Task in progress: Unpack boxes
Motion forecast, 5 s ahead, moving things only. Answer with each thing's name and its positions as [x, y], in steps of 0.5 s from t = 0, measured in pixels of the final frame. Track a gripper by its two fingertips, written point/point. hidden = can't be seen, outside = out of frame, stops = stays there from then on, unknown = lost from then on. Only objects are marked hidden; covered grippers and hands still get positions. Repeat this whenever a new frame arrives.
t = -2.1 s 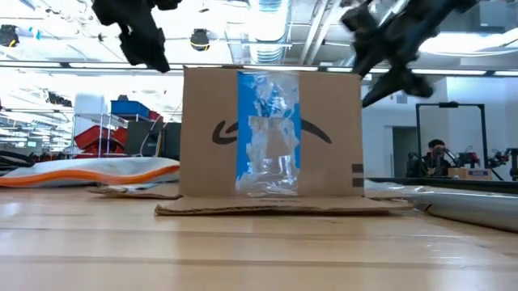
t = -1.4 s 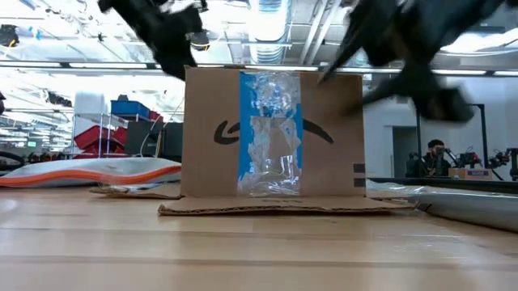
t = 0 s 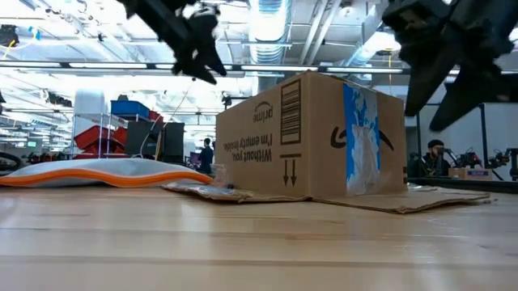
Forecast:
brown cardboard Amazon box: [311, 139] [313, 141] [307, 138] [293, 131] stops
left gripper: [215, 84]/[226, 75] [214, 96]/[232, 89] [200, 91]/[220, 85] [171, 67]/[187, 59] [167, 65]/[178, 63] [163, 64]/[171, 66] [161, 65]/[169, 67] [161, 65]/[169, 67] outside outside outside
right gripper: [408, 116]/[433, 131] [412, 124]/[432, 135] [413, 123]/[429, 131] [409, 109]/[425, 118] outside outside outside outside outside outside outside

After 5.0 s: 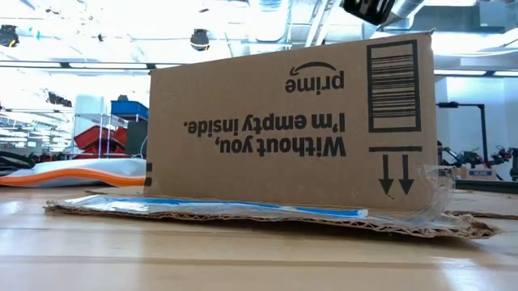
gray utility knife: hidden hidden hidden hidden hidden hidden hidden [354, 210] [423, 240] [426, 242] [429, 245]

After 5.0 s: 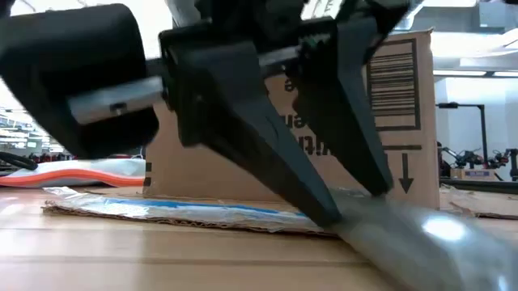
gray utility knife: [429, 245] [405, 209] [393, 198] hidden hidden hidden hidden hidden hidden hidden hidden
left gripper: [333, 226]/[384, 195] [341, 242]/[369, 202] [338, 226]/[353, 190] outside outside outside outside outside outside outside outside

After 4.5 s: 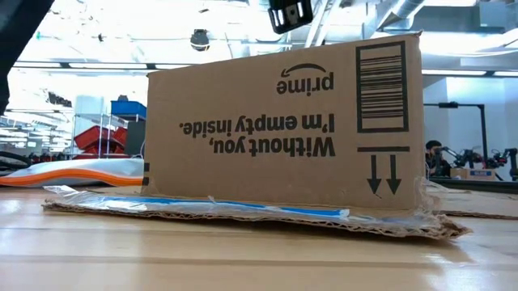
gray utility knife: hidden hidden hidden hidden [306, 5] [295, 5] [279, 2] hidden hidden hidden hidden

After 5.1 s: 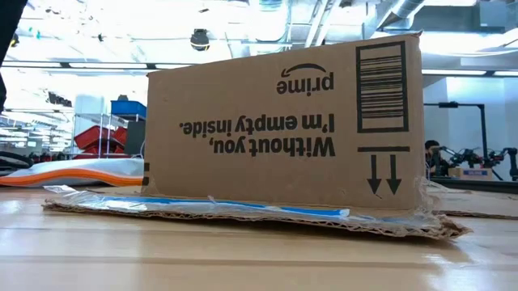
brown cardboard Amazon box: [285, 133] [285, 133] [285, 133] [282, 133] [278, 133] [275, 133] [271, 133] [288, 135] [309, 139] [320, 141] [314, 143]
gray utility knife: hidden hidden [471, 40] [468, 44] [466, 47] [464, 49] [462, 51] [462, 41] [463, 28] [466, 32] [471, 49]
left gripper: outside outside [285, 5]/[279, 4] [288, 4]/[282, 3] [294, 16]/[285, 15] [301, 31]/[288, 30] [308, 46]/[291, 45] [310, 53]/[297, 52] [312, 57]/[305, 56] [284, 80]/[286, 75] [254, 75]/[259, 67]
right gripper: outside outside [474, 30]/[472, 34] [462, 38]/[460, 43] [459, 42]/[458, 47] [458, 44]/[459, 50] [457, 46]/[460, 52] [468, 34]/[474, 39] [482, 19]/[490, 22] [491, 22]/[499, 28] [493, 39]/[497, 51]

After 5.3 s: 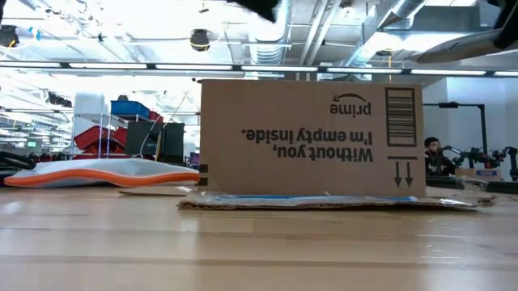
brown cardboard Amazon box: [312, 143] [308, 137] [289, 130] [282, 129] [270, 127] [257, 126] [258, 129] [269, 132] [280, 134] stops
gray utility knife: [471, 46] [475, 49] [480, 53] [478, 57] [472, 62] [467, 64] [465, 66] [469, 64] [478, 75] [494, 192] [499, 194]
left gripper: [274, 22]/[271, 18] [270, 74]/[264, 65] [265, 33]/[261, 31] [265, 24]/[261, 24] [261, 18]/[257, 17] [271, 20]/[259, 23] [288, 36]/[269, 40] [294, 44]/[278, 50] [294, 44]/[285, 56] [294, 43]/[286, 56] [282, 15]/[274, 26]
right gripper: [494, 36]/[498, 48] [495, 40]/[499, 52] [478, 51]/[489, 59] [463, 56]/[476, 67] [454, 61]/[471, 73] [449, 61]/[469, 74] [447, 62]/[467, 76] [465, 54]/[486, 66] [491, 40]/[514, 50] outside [452, 41]/[478, 28]

